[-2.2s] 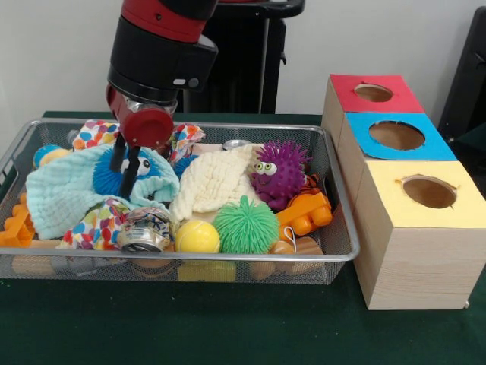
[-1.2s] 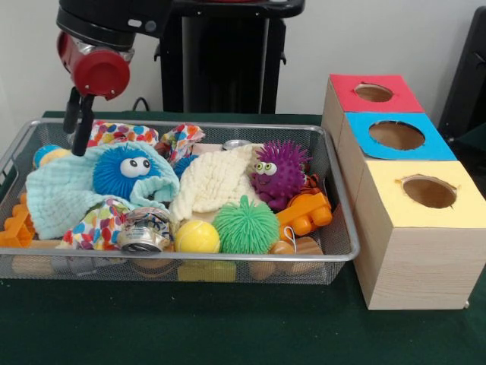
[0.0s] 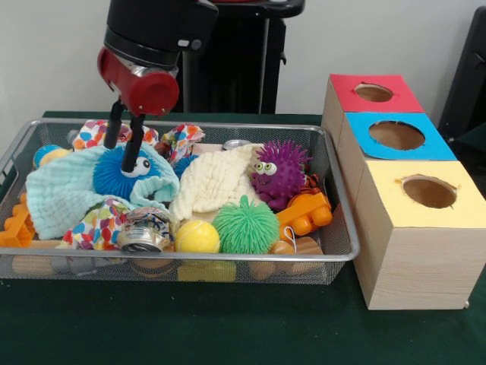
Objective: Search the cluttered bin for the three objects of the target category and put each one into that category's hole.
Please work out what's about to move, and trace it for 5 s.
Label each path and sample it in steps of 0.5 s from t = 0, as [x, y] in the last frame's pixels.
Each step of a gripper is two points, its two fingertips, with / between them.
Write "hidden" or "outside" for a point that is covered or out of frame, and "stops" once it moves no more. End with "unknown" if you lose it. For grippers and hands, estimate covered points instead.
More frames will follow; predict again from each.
crushed aluminum can: [145, 230] [145, 230] [145, 230] [145, 230] [145, 230] [145, 230] [145, 230] [145, 230] [145, 230] [141, 230] [134, 230]
gripper: [119, 163]/[105, 145] [145, 176]/[129, 158] [153, 180]/[137, 162] [161, 187]/[145, 167] [165, 198]/[148, 179] [166, 210]/[149, 190] [159, 217]/[143, 196] [160, 219]/[144, 199] [160, 220]/[144, 199] [146, 222]/[132, 202] [142, 225]/[129, 204]

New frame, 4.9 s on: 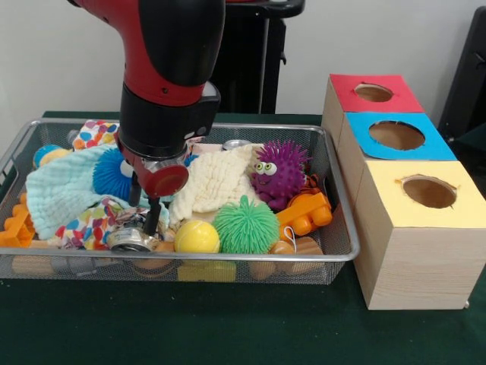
crushed aluminum can: [134, 230] [126, 229] [121, 229] [125, 226] [131, 209] [117, 181] [95, 191] [107, 216] [146, 196] [183, 151] [225, 133]
gripper: [142, 225]/[129, 204] [140, 224]/[130, 208] [133, 222]/[129, 215] [136, 220]/[132, 213] [148, 201]/[143, 195] [130, 167]/[124, 161] [106, 181]/[98, 175] [117, 205]/[107, 201] [165, 182]/[153, 179] [195, 131]/[182, 128] [247, 114]/[235, 111]

